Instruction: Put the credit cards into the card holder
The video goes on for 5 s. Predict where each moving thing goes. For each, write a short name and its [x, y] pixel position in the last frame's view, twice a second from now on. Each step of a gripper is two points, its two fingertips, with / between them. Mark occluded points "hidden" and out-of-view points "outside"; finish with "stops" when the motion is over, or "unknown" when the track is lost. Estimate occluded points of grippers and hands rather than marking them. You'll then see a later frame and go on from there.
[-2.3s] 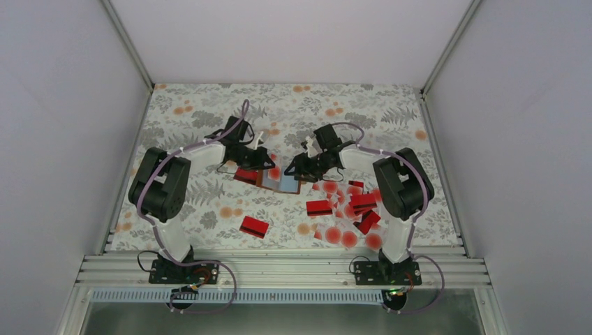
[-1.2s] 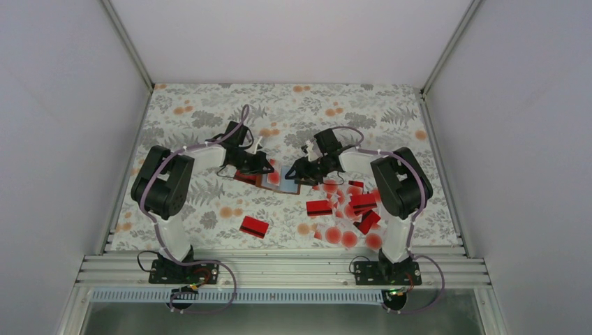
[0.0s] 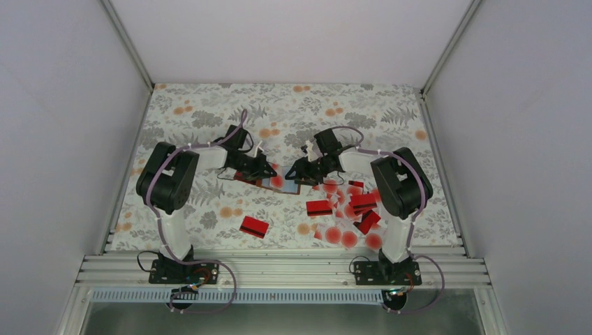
robot's left gripper: [276, 175]/[276, 175] [276, 176]/[277, 175] [279, 176]/[279, 176] [279, 176]/[279, 176] [281, 176]/[281, 176] [283, 176]/[283, 176] [283, 177]/[285, 176] [282, 176]/[291, 174] [278, 175]/[294, 175] [271, 172]/[296, 176] [272, 174]/[292, 177]
robot's right gripper: [286, 178]/[295, 182] [287, 178]/[296, 182] [289, 176]/[300, 180] [295, 178]/[300, 180] [298, 182]/[300, 182] stops

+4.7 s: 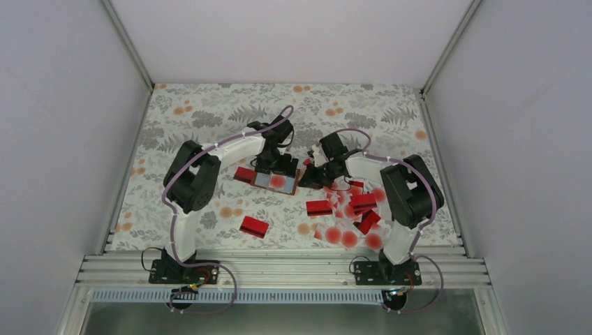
robot's left gripper: [270, 173]/[295, 177] [272, 174]/[291, 177] [271, 173]/[290, 176] [273, 175]/[292, 178] [276, 175]/[295, 177] [270, 175]/[290, 177] [275, 177]/[294, 179] [278, 177]/[297, 178] [271, 168]/[290, 170] [263, 172]/[273, 173] [261, 176]/[270, 177]
robot's right gripper: [299, 185]/[300, 185] [297, 187]/[297, 187] [296, 187]/[296, 187] [295, 186]/[296, 186] [295, 186]/[296, 186] [295, 186]/[296, 186] [295, 186]/[296, 186] [295, 186]/[296, 187] [291, 170]/[292, 170] [286, 169]/[289, 171] [287, 173]/[291, 175]

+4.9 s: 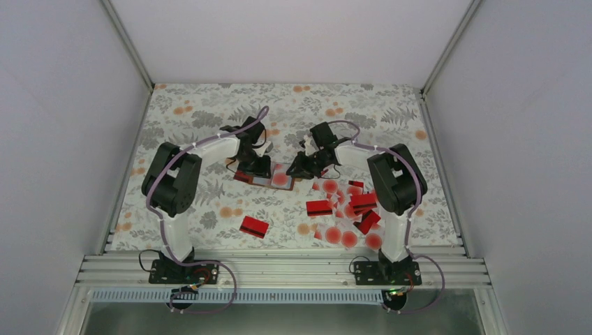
white card with red circle: [280, 177] [279, 177] [276, 174] [273, 173] [269, 173] [264, 173] hidden hidden hidden hidden hidden
robot's left gripper: [261, 176]/[270, 177] [262, 177]/[270, 178] [264, 178]/[272, 179] [265, 178]/[271, 179] [257, 170]/[265, 171] [248, 170]/[257, 171] [226, 162]/[237, 162] [213, 138]/[242, 138] [228, 135]/[255, 141] [293, 151]/[312, 168] [348, 176]/[359, 199]
robot's right gripper: [287, 174]/[291, 175] [285, 175]/[290, 177] [283, 174]/[287, 176] [277, 169]/[281, 171] [272, 167]/[276, 169] [267, 168]/[271, 169] [230, 166]/[233, 167] [243, 142]/[247, 142] [308, 146]/[323, 149] [354, 164]/[377, 178] [377, 188]/[395, 209]

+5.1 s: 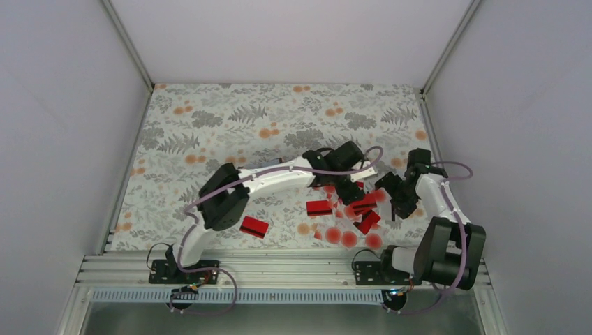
red card with black stripe: [364, 201] [364, 201] [364, 201] [364, 201] [363, 200] [360, 197] [359, 195] [358, 194] stops
robot's left gripper: [352, 176]/[362, 199] [354, 187]/[361, 208] [355, 189]/[362, 212] [357, 192]/[362, 212] [356, 195]/[360, 207] [353, 191]/[357, 203] [348, 182]/[356, 202] [357, 182]/[364, 205] [357, 184]/[362, 199] [358, 184]/[362, 197] [355, 164]/[363, 176]
robot's right gripper: [377, 189]/[395, 211] [376, 191]/[392, 214] [379, 191]/[396, 214] [388, 189]/[402, 213] [384, 189]/[398, 213] [383, 185]/[395, 209] [374, 184]/[385, 207] [379, 186]/[392, 210] [379, 187]/[392, 212] [378, 187]/[391, 211] [375, 179]/[385, 202]

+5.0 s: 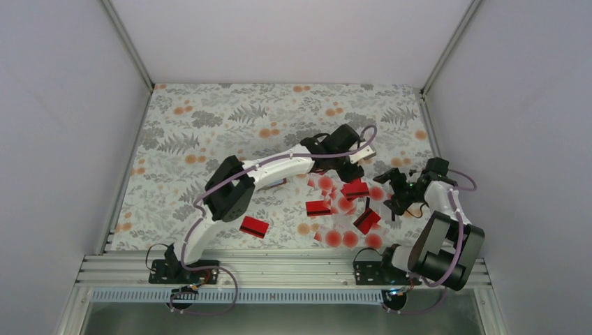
robot's left gripper: [355, 164]/[363, 176] [322, 160]/[334, 170] [276, 151]/[298, 165] [263, 155]/[285, 167] stops
robot's right gripper: [375, 179]/[385, 202] [366, 176]/[377, 200] [352, 177]/[362, 199] [351, 183]/[359, 202] [350, 184]/[358, 200] [350, 182]/[360, 199] [349, 179]/[361, 197] [349, 176]/[361, 194] [349, 173]/[360, 191] [350, 178]/[359, 192] [351, 182]/[359, 192]

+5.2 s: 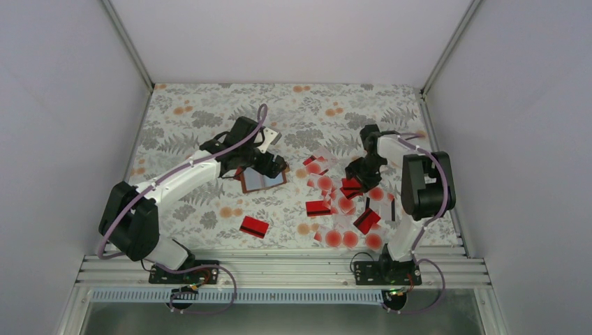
red card with black stripe: [352, 185] [352, 185] [350, 185] [350, 187] [353, 188] [347, 175] [323, 149] [298, 138] [289, 137] [287, 135] [285, 134]
robot's left gripper: [265, 154]/[285, 166] [265, 154]/[285, 166] [264, 155]/[285, 167] [264, 155]/[285, 168] [264, 154]/[285, 167] [265, 150]/[287, 161] [273, 136]/[291, 138] [283, 133]/[296, 133] [286, 132]/[293, 131] [285, 132]/[289, 132] [285, 131]/[286, 131]
robot's right gripper: [349, 180]/[360, 193] [343, 172]/[357, 194] [344, 178]/[354, 194] [346, 182]/[354, 194] [351, 186]/[360, 198] [344, 175]/[356, 185] [315, 154]/[328, 158] [289, 147]/[301, 147] [280, 147]/[292, 146] [279, 144]/[291, 144] [275, 144]/[294, 143]

